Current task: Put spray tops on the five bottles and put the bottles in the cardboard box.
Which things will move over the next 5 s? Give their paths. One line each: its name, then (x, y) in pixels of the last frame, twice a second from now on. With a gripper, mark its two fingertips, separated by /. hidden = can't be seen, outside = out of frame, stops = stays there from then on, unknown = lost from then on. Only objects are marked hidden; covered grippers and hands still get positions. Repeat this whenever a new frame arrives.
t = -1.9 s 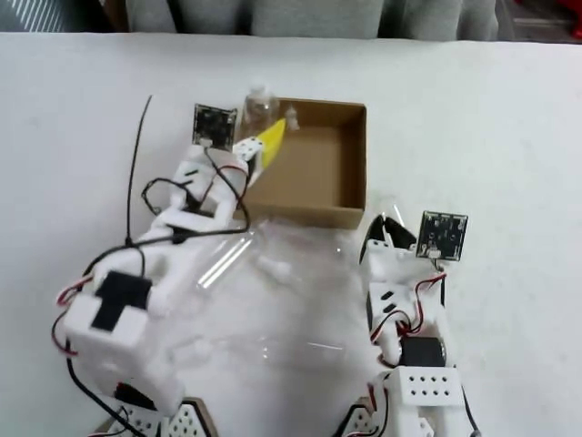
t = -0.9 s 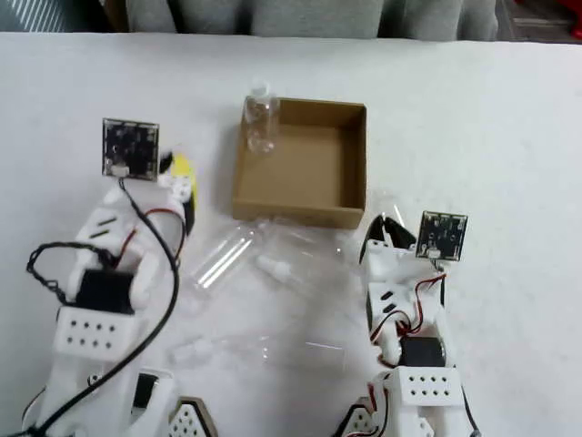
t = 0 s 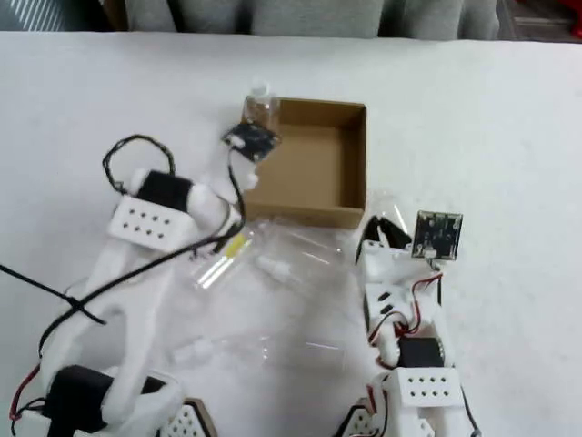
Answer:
clear plastic bottle: (226, 259) (226, 259) (225, 253) (208, 260) (170, 264) (149, 257) (147, 252) (152, 255) (156, 252) stops
left gripper: (227, 235)/(246, 240) (232, 239)/(254, 248) (232, 242)/(256, 254) (213, 248)/(237, 259) (171, 253)/(198, 262) (145, 244)/(178, 247) (138, 233)/(176, 233) (139, 235)/(192, 235) (135, 226)/(194, 234) (138, 225)/(194, 240) (147, 229)/(201, 244)

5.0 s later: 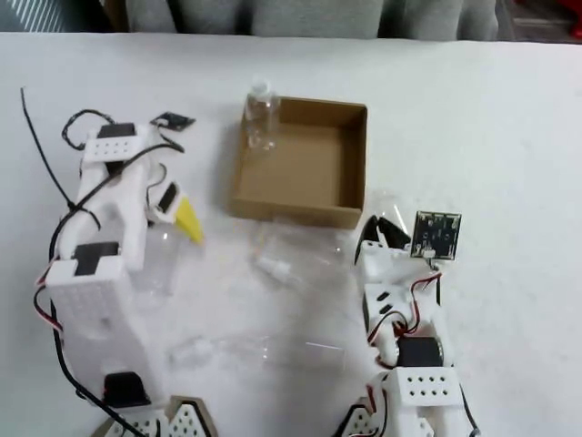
clear plastic bottle: (156, 252) (155, 244) (153, 236) (139, 231) (129, 228) (124, 228) (116, 230) (109, 231) (81, 238) (24, 253) (10, 259)
left gripper: (147, 229)/(201, 244) (142, 221)/(188, 227) (136, 212)/(176, 211) (118, 211)/(156, 204) (108, 211)/(144, 202) (102, 212)/(139, 200) (93, 214)/(131, 200) (85, 217)/(124, 200) (54, 226)/(87, 209) (0, 246)/(17, 223) (0, 246)/(2, 222)
right gripper: (375, 216)/(381, 218) (374, 217)/(381, 218) (373, 217)/(380, 218) (326, 242)/(333, 239) (254, 319)/(259, 303) (223, 360)/(227, 336) (216, 362)/(222, 336) (209, 364)/(216, 335) (209, 365)/(214, 314) (205, 364)/(208, 316) (198, 366)/(200, 329)

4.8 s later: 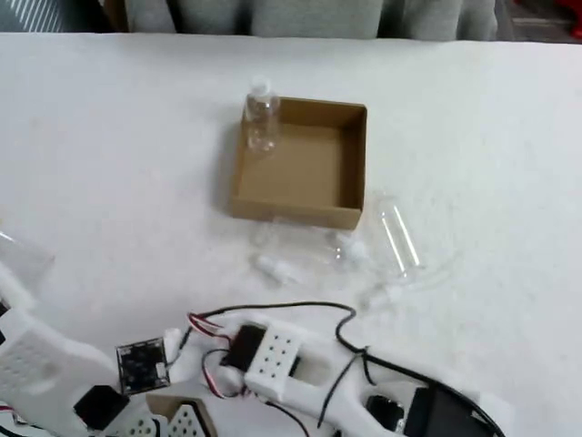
clear plastic bottle: (12, 252) (6, 268) (3, 278) hidden hidden hidden hidden hidden hidden (96, 207) (154, 219)
left gripper: (0, 246)/(2, 222) outside outside outside outside outside outside outside outside (67, 179)/(105, 170) (130, 182)/(174, 182)
right gripper: (198, 366)/(202, 328) (197, 366)/(198, 331) (195, 366)/(195, 332) (194, 366)/(195, 333) (193, 366)/(195, 333) (191, 365)/(193, 337) (190, 363)/(190, 341) (199, 339)/(202, 320) (216, 299)/(224, 282) (233, 260)/(246, 244) (288, 178)/(313, 165)

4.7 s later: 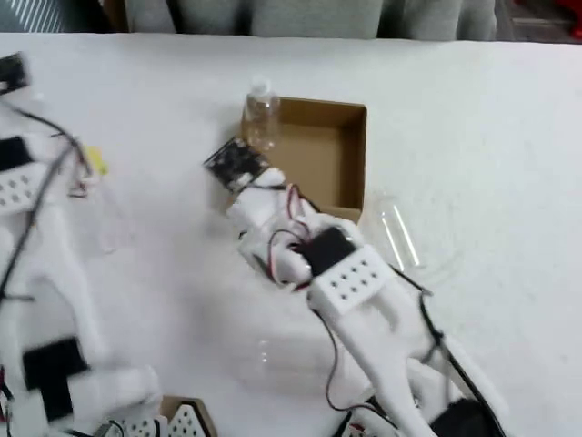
clear plastic bottle: (96, 207) (193, 227) (233, 237) (236, 240) (239, 243) (239, 244) (238, 244) (221, 230) (217, 193) (244, 178) (268, 181)
white spray top with tube: hidden (374, 98) (349, 101) (309, 106) (268, 110) (246, 135) (238, 176) (217, 184) (204, 137) (235, 112) (260, 120)
left gripper: (67, 179)/(105, 170) (172, 185)/(220, 190) (218, 190)/(268, 206) (225, 195)/(271, 219) (231, 200)/(274, 232) (233, 201)/(275, 235) (232, 201)/(273, 235) (204, 189)/(256, 210) (192, 149)/(250, 157) (224, 131)/(277, 140) (249, 138)/(303, 147)
right gripper: (240, 244)/(255, 229) (319, 134)/(353, 121) (327, 94)/(368, 83) (287, 101)/(327, 91) (247, 107)/(286, 99) (226, 135)/(262, 125) (229, 175)/(267, 155) (271, 189)/(300, 174) (288, 213)/(296, 212) (275, 227)/(282, 224) (266, 229)/(272, 224)

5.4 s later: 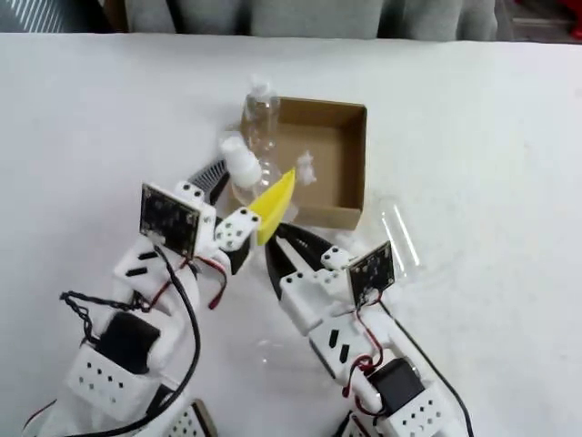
clear plastic bottle: (261, 193) (226, 189) (172, 195) (165, 221) (180, 244) (127, 211) (125, 210) (122, 217) (121, 227) (112, 239) (104, 252)
white spray top with tube: (241, 162) (217, 147) (164, 150) (172, 195) (207, 237) (213, 237) stops
left gripper: (232, 158)/(296, 168) (207, 138)/(250, 128) (156, 144)/(195, 141) (148, 195)/(192, 197) (166, 239)/(218, 244) (110, 206)/(161, 212) (110, 199)/(168, 208) (109, 203)/(174, 210) (101, 211)/(154, 205) (78, 217)/(134, 202) (55, 223)/(115, 198)

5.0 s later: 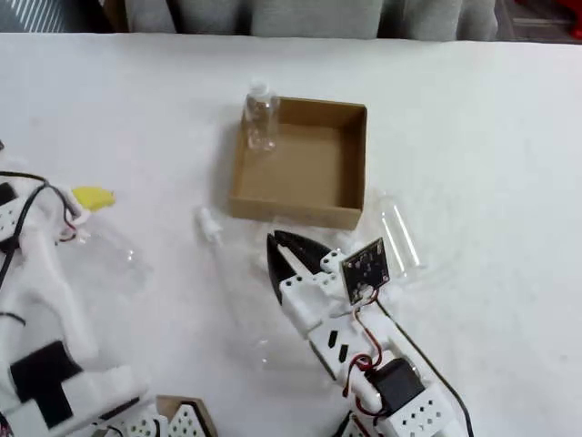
clear plastic bottle: (104, 252) (93, 250) (93, 251) (107, 249) (114, 241) (120, 237) (126, 231) (128, 223) (132, 218) (131, 210) (132, 208)
left gripper: (55, 223)/(115, 198) (66, 264)/(106, 275) (79, 278)/(109, 305) (102, 258)/(134, 283) (100, 224)/(136, 244) (92, 207)/(130, 226) (88, 195)/(130, 215) (100, 202)/(153, 229) (105, 203)/(160, 225) (106, 202)/(161, 223) (111, 211)/(163, 238)

